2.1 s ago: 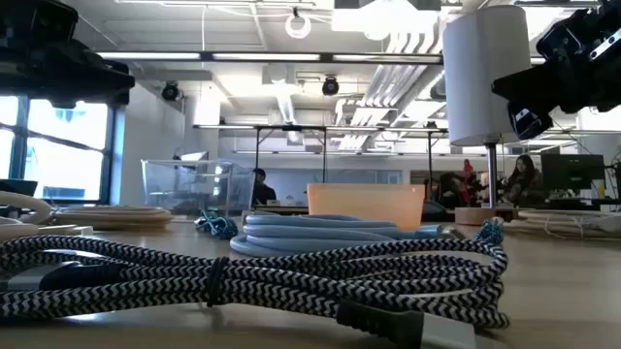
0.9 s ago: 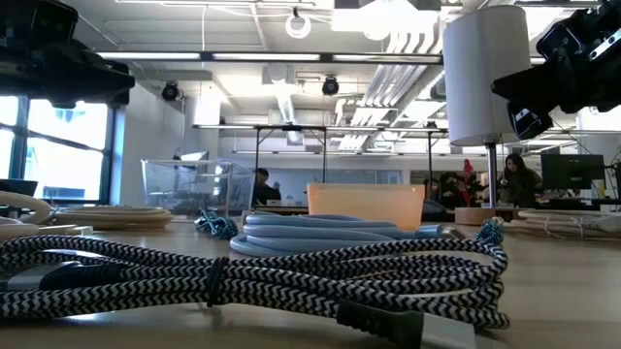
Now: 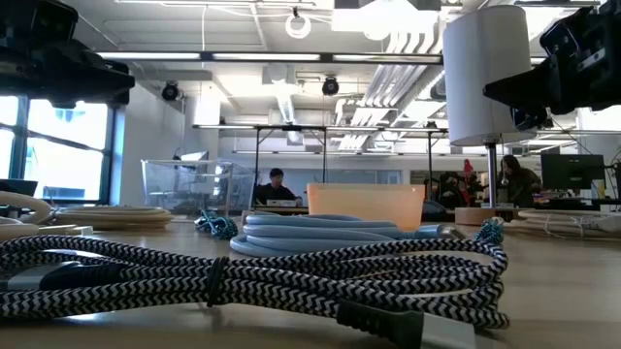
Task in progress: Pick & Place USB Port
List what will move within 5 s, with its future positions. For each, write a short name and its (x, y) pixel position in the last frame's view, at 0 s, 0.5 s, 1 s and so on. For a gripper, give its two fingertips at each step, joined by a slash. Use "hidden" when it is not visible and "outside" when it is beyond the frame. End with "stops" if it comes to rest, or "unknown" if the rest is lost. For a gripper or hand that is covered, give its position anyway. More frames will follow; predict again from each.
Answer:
white coiled cable: (572, 223) (572, 223) (572, 223) (572, 223) (572, 223) (572, 223) (572, 223) (572, 223) (572, 223) (555, 207) (466, 136)
robot's left gripper: (127, 85)/(127, 85) (128, 83)/(128, 83) (126, 83)/(126, 83) (141, 87)/(141, 87) (153, 83)/(153, 83) (155, 93)/(155, 93) (153, 86)/(153, 85) (149, 81)/(149, 81) (147, 76)/(147, 76) (147, 65)/(147, 65) (126, 31)/(126, 31)
robot's right gripper: (483, 91)/(483, 92) (481, 77)/(481, 77) (479, 82)/(479, 82) (479, 88)/(479, 88) (491, 20)/(491, 20) (538, 50)/(538, 50) (566, 127)/(563, 130) (595, 203)/(583, 204) (590, 240)/(583, 237) (588, 250)/(587, 248) (530, 154)/(531, 155)

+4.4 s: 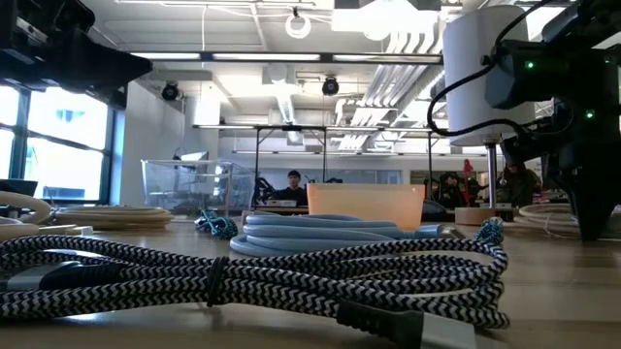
white coiled cable: (572, 221) (484, 150) (395, 79) (363, 106) (362, 164) hidden hidden hidden hidden hidden hidden
teal braided cable: (489, 234) (489, 234) (489, 234) (489, 234) (489, 234) (489, 234) (489, 234) (489, 234) (489, 234) (493, 233) (505, 231)
robot's left gripper: (148, 66)/(148, 66) (132, 48)/(132, 48) outside outside outside outside outside outside outside outside outside
robot's right gripper: (592, 252)/(590, 250) (552, 195)/(553, 195) (380, 10)/(382, 15) (337, 117)/(341, 118) (339, 134)/(346, 136) (320, 119)/(338, 128) (367, 58)/(359, 70) (483, 115)/(448, 126) (525, 202)/(483, 202) (516, 229)/(476, 226) (495, 246)/(492, 245)

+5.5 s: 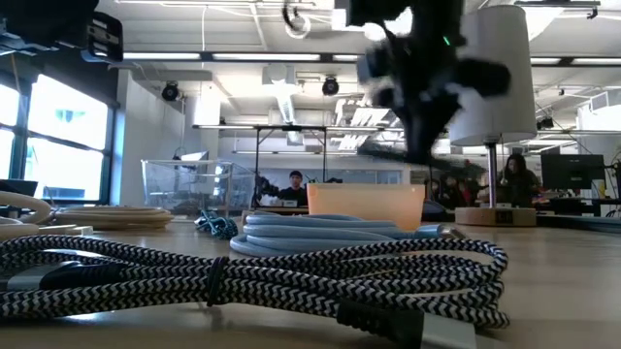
teal braided cable: (420, 160) (295, 34) (281, 14) (276, 7) (276, 6) (277, 5) (279, 4) (280, 6) (280, 7) (248, 44) (207, 90)
robot's left gripper: outside outside outside outside outside outside outside outside outside outside (210, 73)/(209, 73)
robot's right gripper: (413, 163)/(411, 163) (287, 31)/(287, 32) outside outside outside outside outside outside outside outside (326, 1)/(333, 11)

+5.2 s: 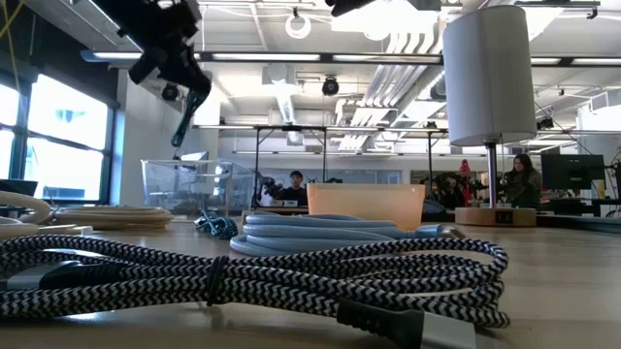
teal braided cable: (191, 109) (197, 176) (197, 189) stops
beige coiled cable: (110, 218) (110, 218) (110, 218) (110, 218) (110, 218) (111, 218) (117, 183) (157, 80) (212, 4) (224, 3) hidden
robot's left gripper: (209, 89)/(208, 90) (215, 99)/(209, 103) (207, 41)/(191, 30) (131, 92)/(112, 77) (84, 149)/(59, 145) (99, 200)/(76, 207) (76, 216)/(71, 217) (173, 13)/(170, 12) outside outside outside
robot's right gripper: (327, 3)/(334, 15) outside/(334, 8) outside/(342, 9) outside/(345, 11) outside/(346, 7) outside outside outside outside outside outside

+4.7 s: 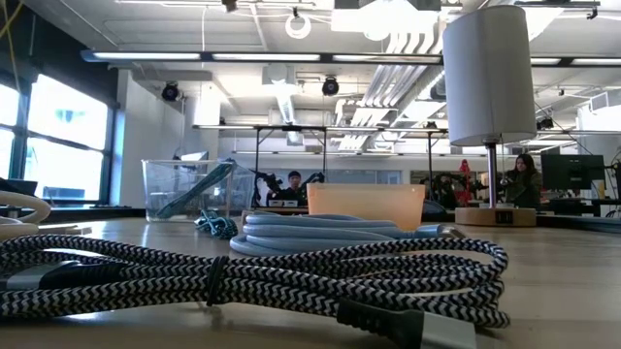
beige coiled cable: (229, 2) hidden hidden hidden hidden hidden (334, 82) hidden hidden hidden hidden
robot's left gripper: outside outside outside outside outside outside outside outside outside (131, 29)/(108, 29) (192, 108)/(169, 108)
robot's right gripper: outside outside outside outside outside outside (350, 71)/(351, 70) (364, 119)/(371, 115) (356, 110)/(365, 110) (376, 52)/(370, 77) (411, 38)/(401, 69)

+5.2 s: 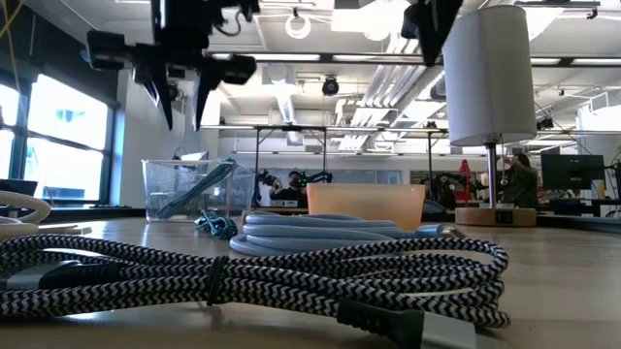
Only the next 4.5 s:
teal braided cable: (216, 226) (216, 226) (216, 226) (203, 209) (210, 109) (233, 84) (229, 121) (216, 162) (202, 202) (199, 210)
robot's left gripper: (194, 129)/(171, 128) (216, 177)/(193, 176) (219, 224)/(197, 224) (199, 223)/(196, 223) (224, 100)/(223, 100) (231, 71)/(231, 71) (232, 136)/(233, 136) (230, 140)/(238, 134) (238, 25)/(235, 15) (185, 1)/outside
robot's right gripper: (441, 33)/(430, 65) (473, 10)/(462, 37) (474, 12)/(462, 35) (465, 19)/(454, 37) (456, 24)/(447, 37) (445, 26)/(440, 36) (450, 22)/(444, 34) (449, 25)/(443, 34) (455, 13)/(447, 25) outside

